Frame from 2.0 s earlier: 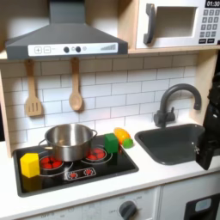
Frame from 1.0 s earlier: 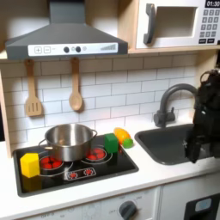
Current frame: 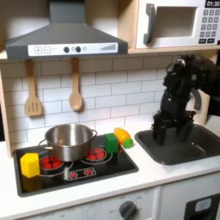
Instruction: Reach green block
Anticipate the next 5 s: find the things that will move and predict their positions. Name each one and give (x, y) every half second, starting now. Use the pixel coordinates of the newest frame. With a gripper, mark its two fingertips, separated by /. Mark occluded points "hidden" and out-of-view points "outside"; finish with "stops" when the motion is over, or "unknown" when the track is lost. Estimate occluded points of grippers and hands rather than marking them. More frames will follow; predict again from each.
gripper: (157, 140)/(174, 137) (143, 137)/(160, 134) (132, 135)/(148, 132) (123, 131)/(139, 128) (118, 127)/(134, 125) (111, 126)/(126, 123) (106, 128)/(121, 126) (104, 130)/(119, 127) (103, 134)/(118, 131) (104, 135)/(119, 132) (103, 137)/(118, 134)

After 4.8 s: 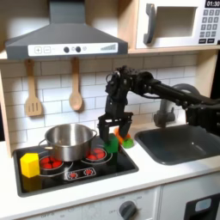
gripper: (104, 136)/(118, 133) (103, 138)/(118, 135) (104, 141)/(118, 138) (103, 143)/(117, 140) (102, 146)/(116, 143) (104, 147)/(118, 144) stops

